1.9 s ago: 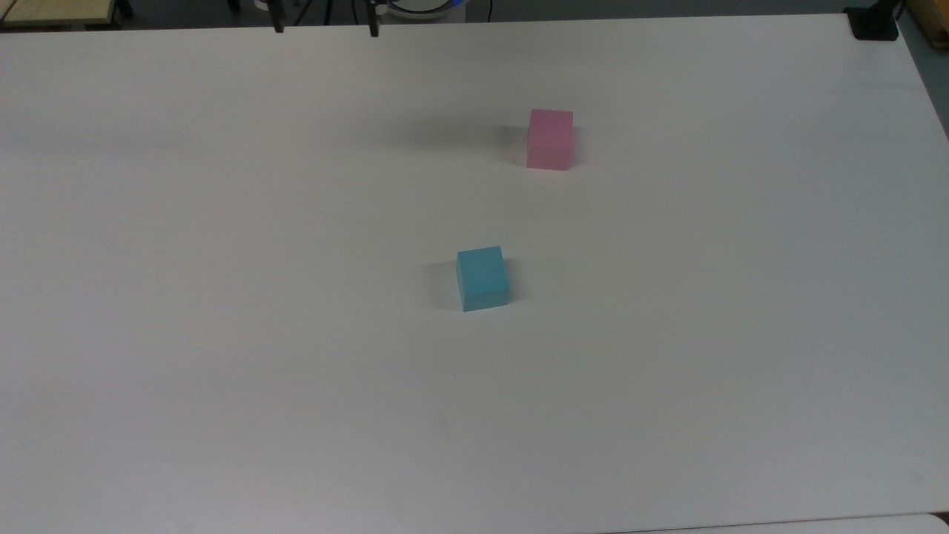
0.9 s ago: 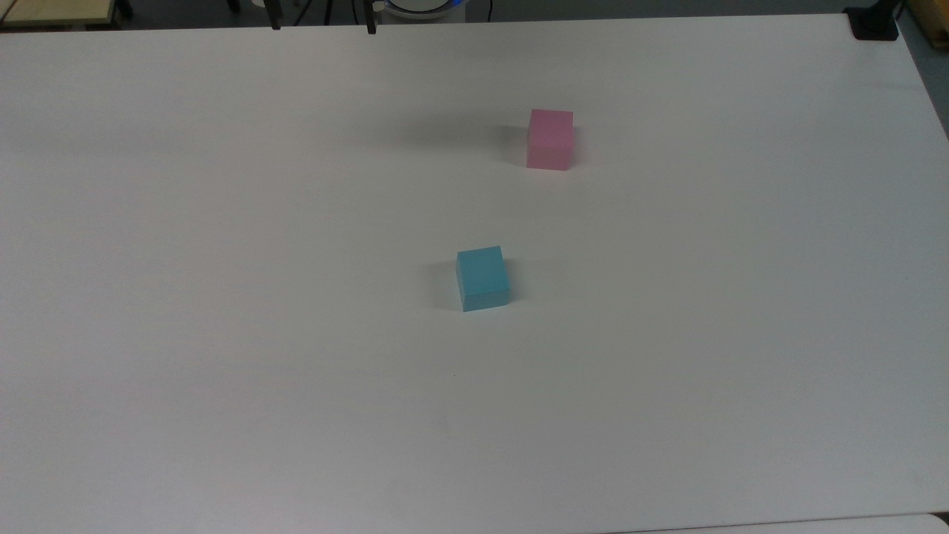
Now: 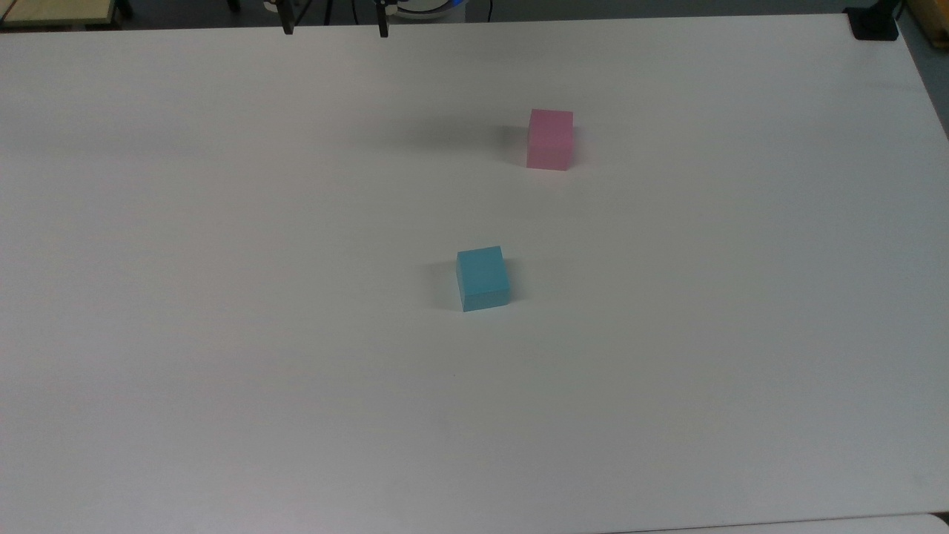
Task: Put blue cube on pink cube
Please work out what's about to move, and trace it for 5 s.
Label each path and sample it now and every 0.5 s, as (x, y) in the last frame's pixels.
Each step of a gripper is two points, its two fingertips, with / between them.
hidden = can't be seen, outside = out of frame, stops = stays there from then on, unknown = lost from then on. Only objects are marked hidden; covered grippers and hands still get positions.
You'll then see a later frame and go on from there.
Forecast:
black robot gripper: (289, 33)/(384, 36) (291, 36)/(386, 39) (294, 41)/(389, 44) (300, 47)/(394, 49) (340, 87)/(429, 84) (391, 161)/(475, 154) (428, 213)/(508, 209) (431, 243)/(507, 247) (433, 255)/(507, 259) (444, 262)/(514, 266) (455, 270)/(500, 267)

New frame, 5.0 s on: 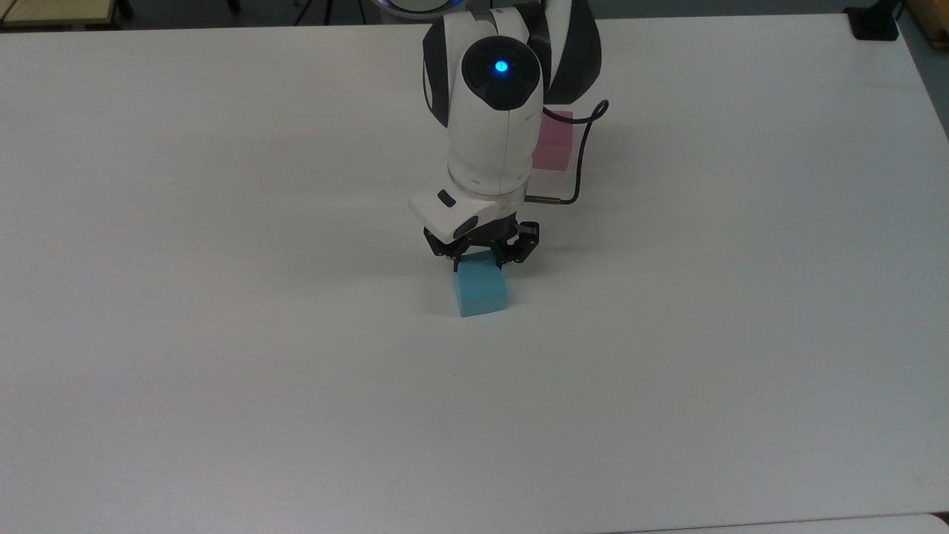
blue cube: (480, 283) (481, 284) (465, 257) (417, 171) (456, 80) (508, 56) (545, 65) (560, 90) (556, 98) (558, 113) (560, 115)
black robot gripper: (455, 270)/(500, 267) (455, 269)/(500, 265) (439, 242)/(487, 242) (392, 150)/(445, 158) (426, 62)/(482, 56) (480, 41)/(532, 30) (520, 53)/(567, 42) (535, 79)/(581, 67) (532, 87)/(575, 76) (533, 102)/(577, 91) (524, 98)/(586, 96)

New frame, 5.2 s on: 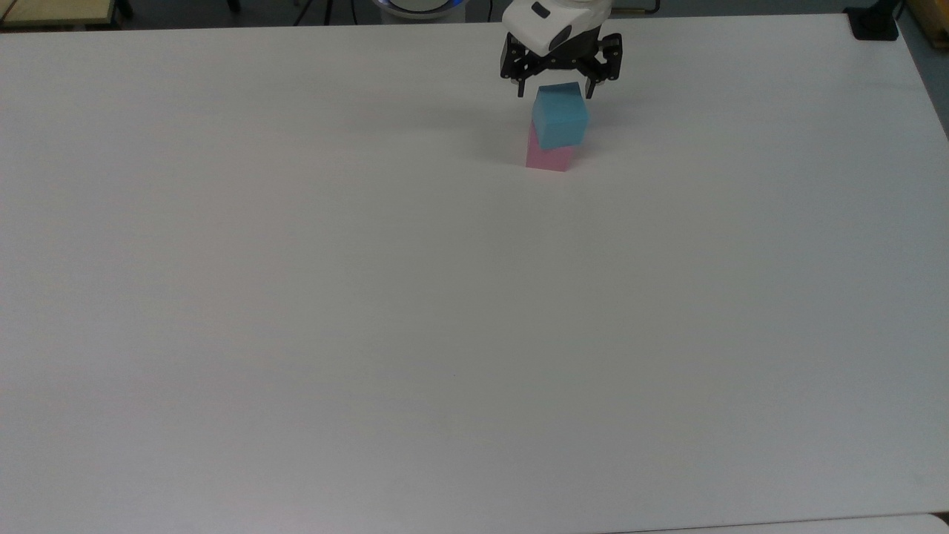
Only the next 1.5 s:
black robot gripper: (520, 96)/(589, 98) (443, 62)/(522, 71) (315, 26)/(404, 32) (249, 31)/(343, 32)

